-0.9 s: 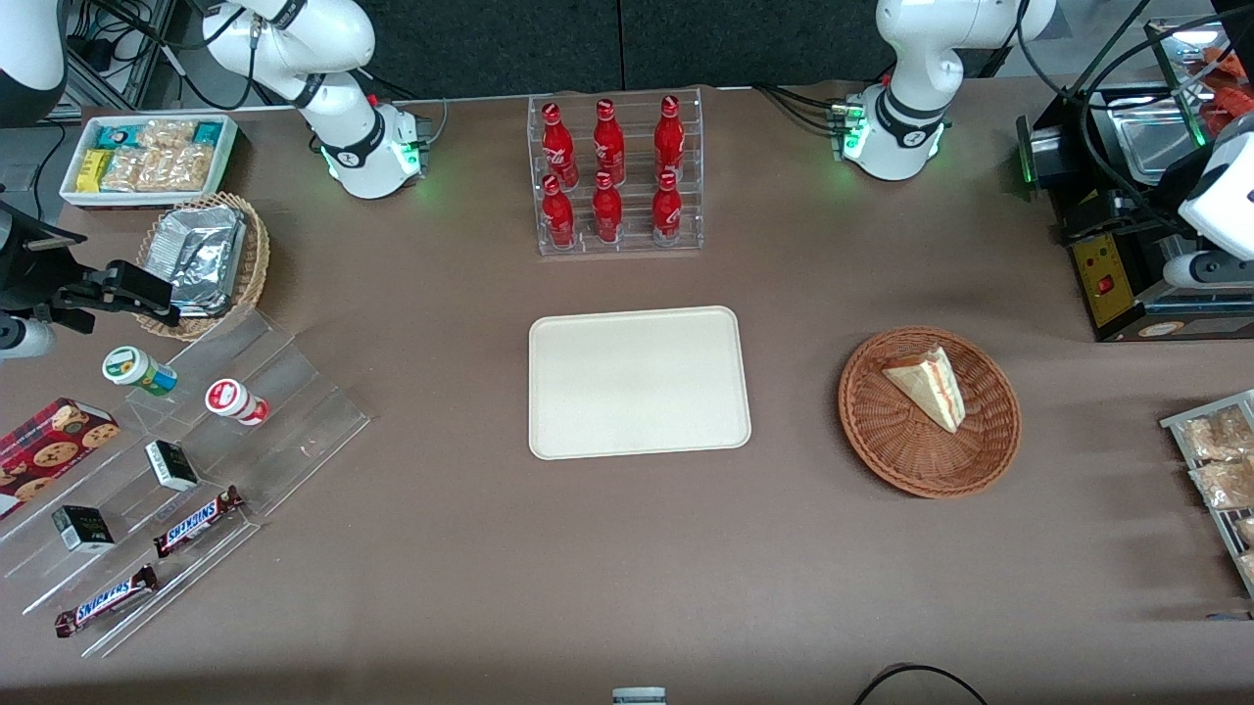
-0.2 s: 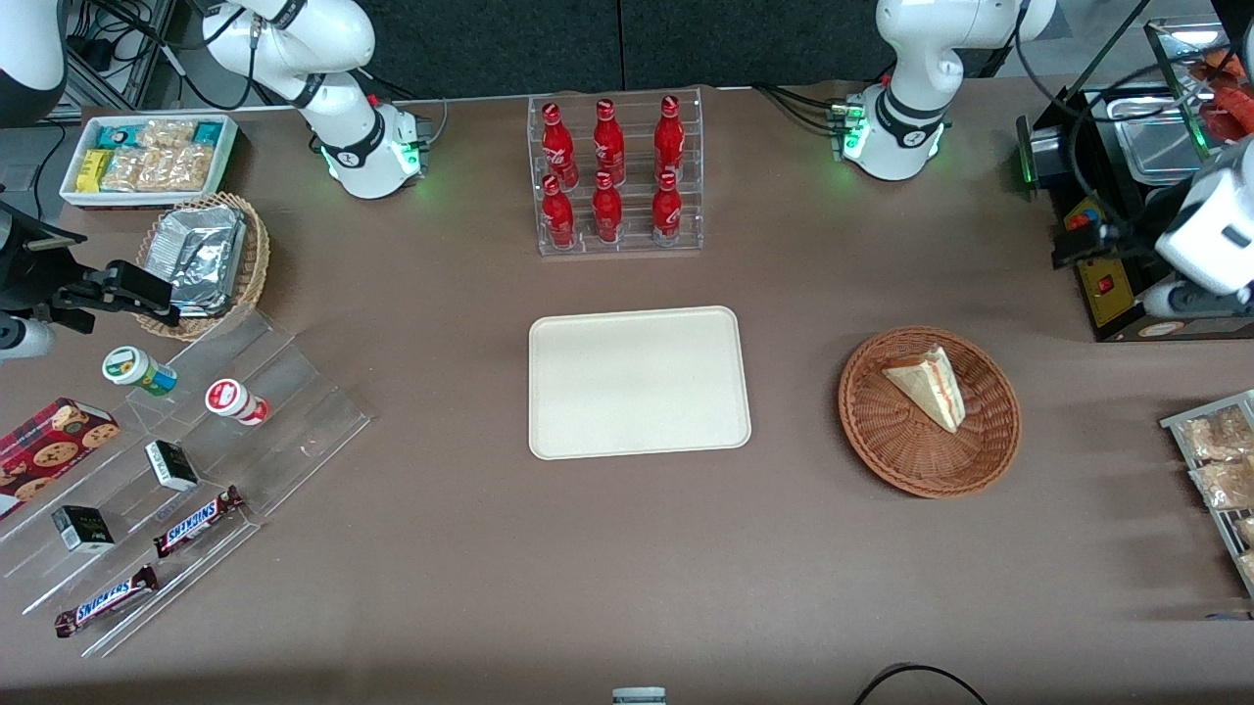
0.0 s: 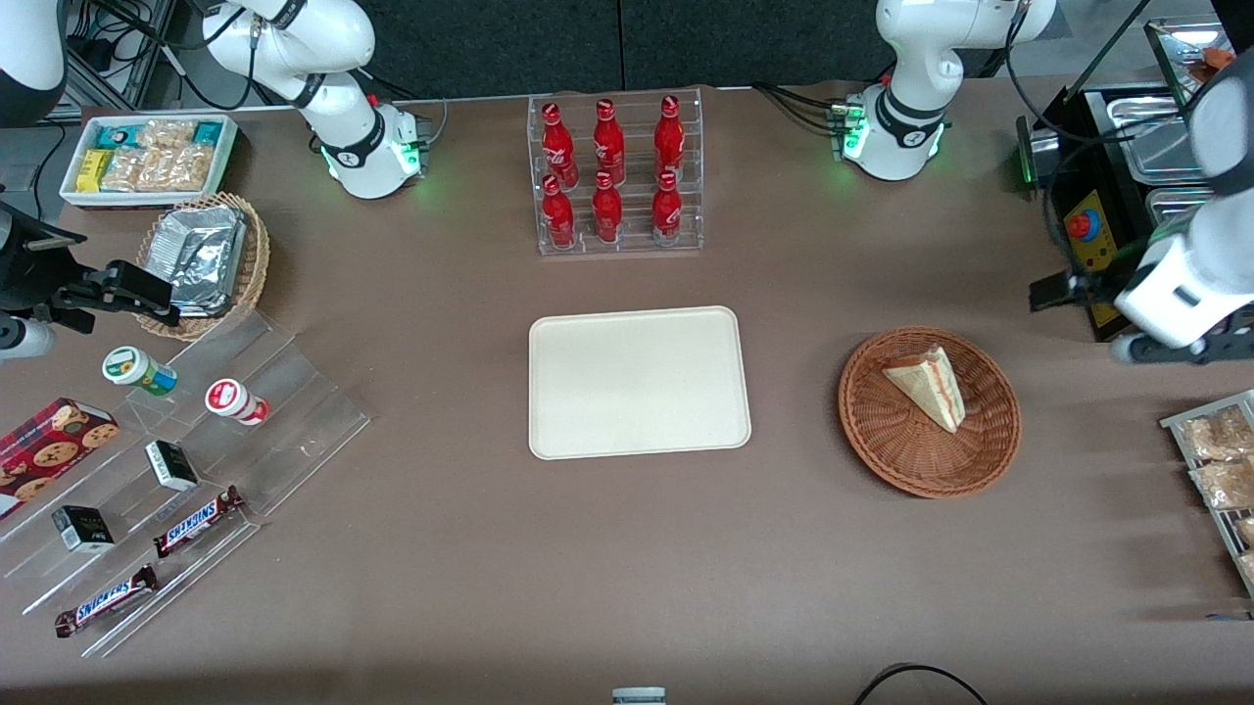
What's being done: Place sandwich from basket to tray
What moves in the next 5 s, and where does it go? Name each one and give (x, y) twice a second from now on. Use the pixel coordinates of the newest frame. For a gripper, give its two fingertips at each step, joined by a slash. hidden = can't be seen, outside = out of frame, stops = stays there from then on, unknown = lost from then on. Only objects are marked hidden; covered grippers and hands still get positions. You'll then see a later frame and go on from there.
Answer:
triangular sandwich: (931, 386) (931, 386) (931, 386) (931, 386) (931, 386) (932, 387) (933, 390) (913, 379) (838, 378) (734, 383) (665, 381)
gripper: (1035, 304)/(1108, 300) (984, 358)/(1044, 340) (925, 381)/(968, 350) (911, 378)/(951, 348) (909, 375)/(948, 345) (914, 375)/(940, 355) (929, 375)/(937, 369) (924, 352)/(934, 346) (824, 346)/(836, 342) (711, 348)/(719, 346) (653, 353)/(661, 352)

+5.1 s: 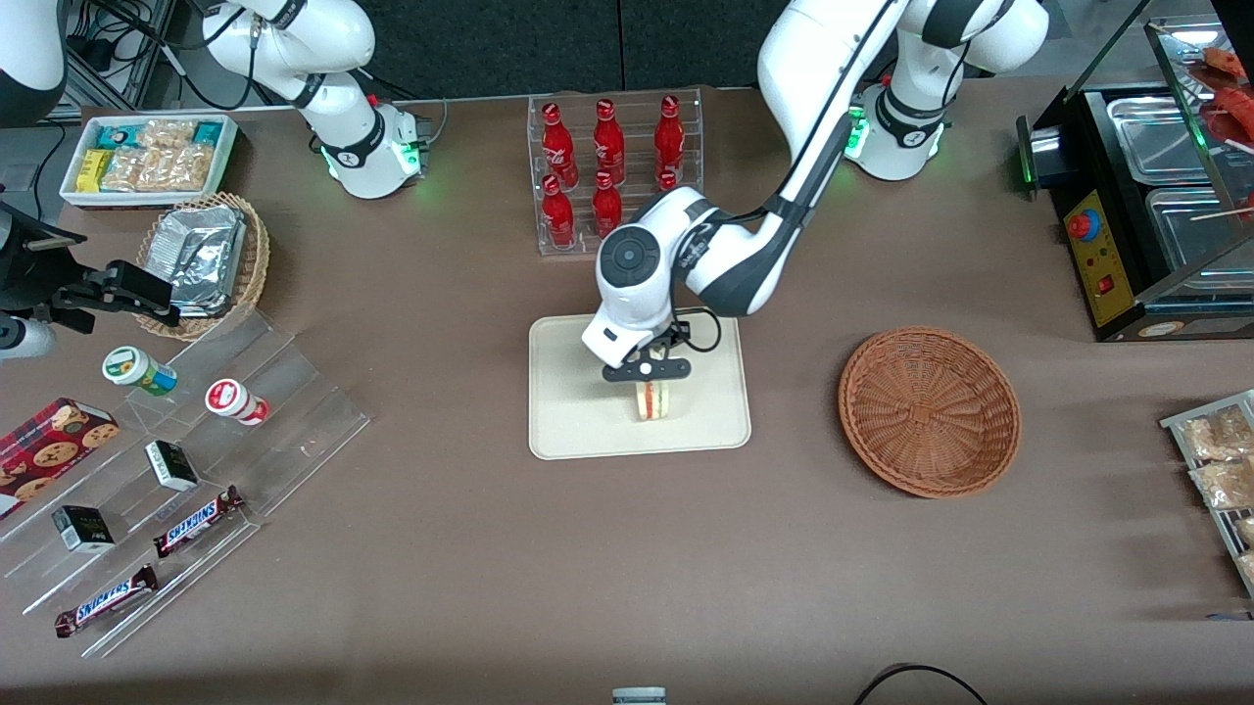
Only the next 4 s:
gripper: (646, 351)/(655, 351) (635, 342)/(643, 342) (628, 341)/(644, 340) (622, 338)/(674, 332) (720, 344)/(781, 323) (870, 307)/(942, 289) (1031, 261)/(1111, 258) (1063, 227)/(1148, 232) (1044, 221)/(1126, 227)

